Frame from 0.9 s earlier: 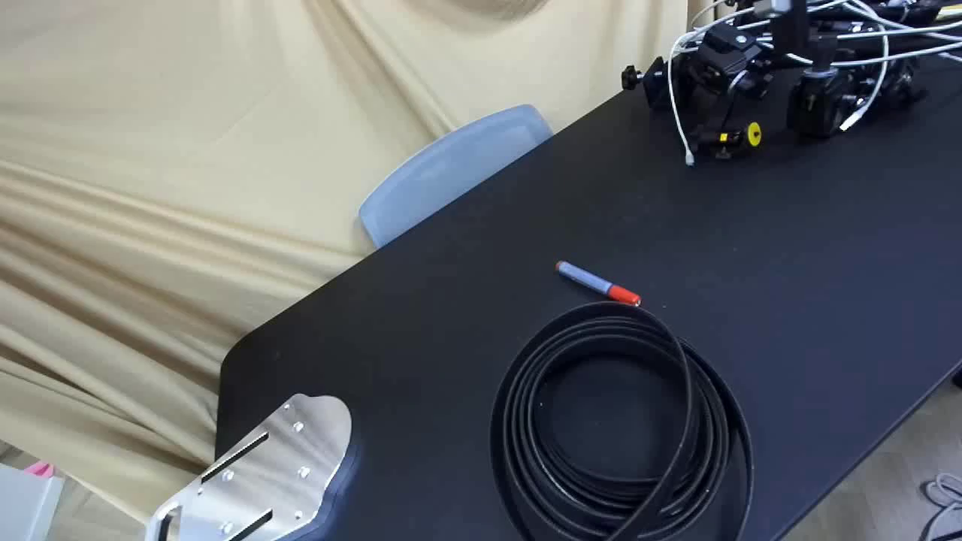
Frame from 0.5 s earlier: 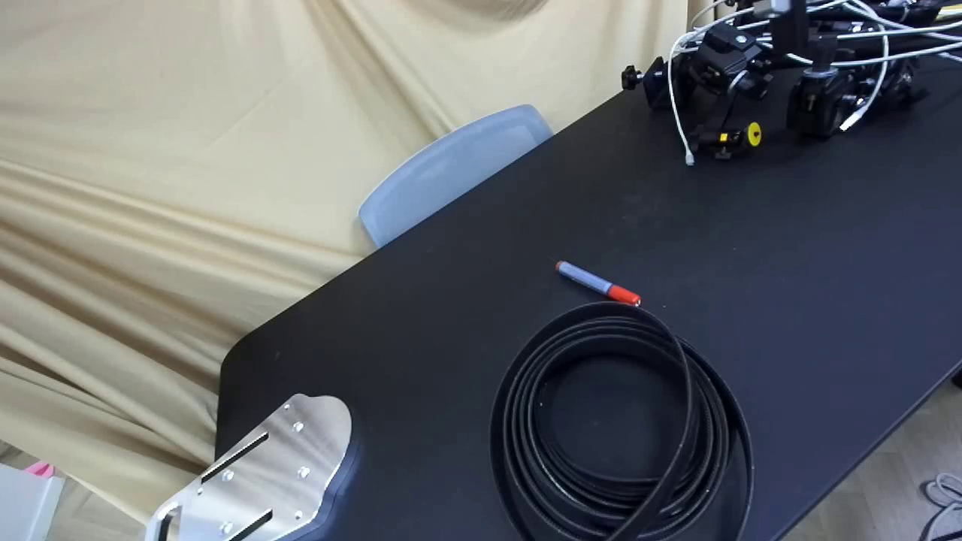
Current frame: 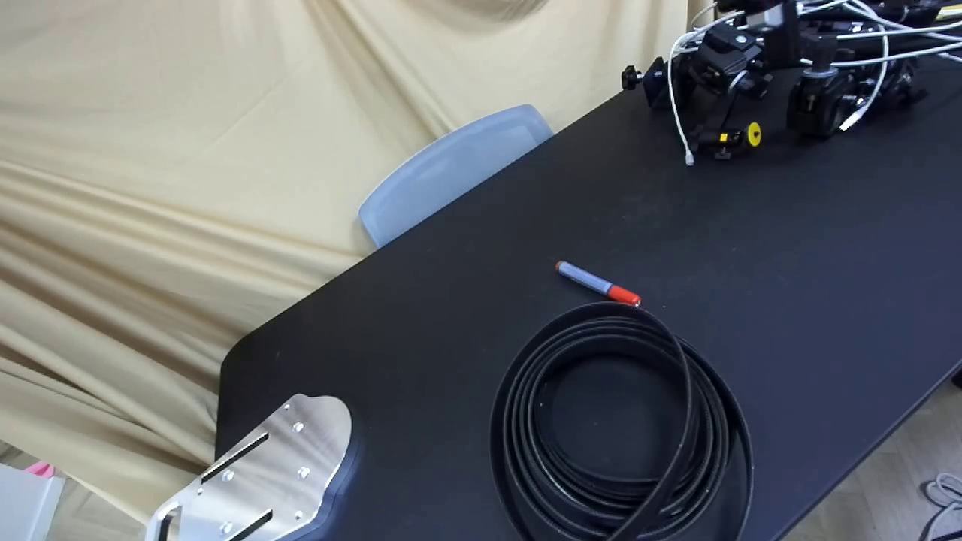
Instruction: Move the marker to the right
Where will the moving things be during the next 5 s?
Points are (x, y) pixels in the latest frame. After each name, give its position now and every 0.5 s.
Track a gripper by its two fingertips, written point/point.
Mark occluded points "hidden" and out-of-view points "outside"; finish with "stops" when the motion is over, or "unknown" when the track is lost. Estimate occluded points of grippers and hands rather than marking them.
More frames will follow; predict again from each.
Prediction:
marker with red cap: (598, 284) (598, 284) (598, 284) (598, 284) (598, 284) (598, 284) (596, 289) (596, 285) (632, 225) (692, 189) (749, 211)
gripper: (900, 3)/(789, 60) (706, 123)/(645, 179) (647, 171)/(590, 219) (644, 180)/(591, 227) (619, 221)/(575, 264) (592, 258)/(558, 293) (574, 274)/(561, 287) (573, 271)/(564, 280) (591, 215)/(582, 226) (654, 170)/(643, 181) (712, 189)/(700, 199)

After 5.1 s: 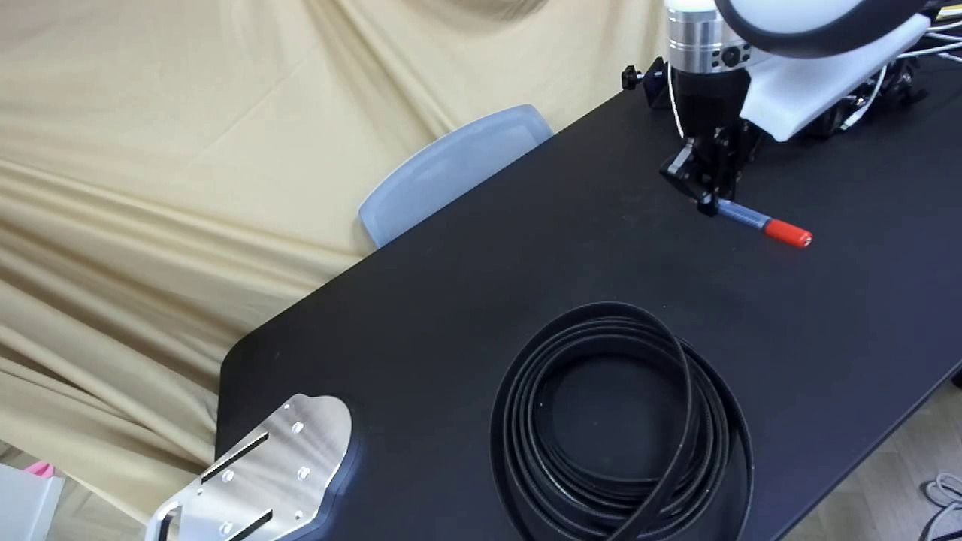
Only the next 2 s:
marker with red cap: (761, 221) (769, 246) (774, 250) (778, 253) (782, 255)
gripper: (722, 199)/(709, 209) (735, 222)/(721, 231) (739, 234)/(725, 243) (753, 234)/(720, 253) (746, 200)/(684, 234)

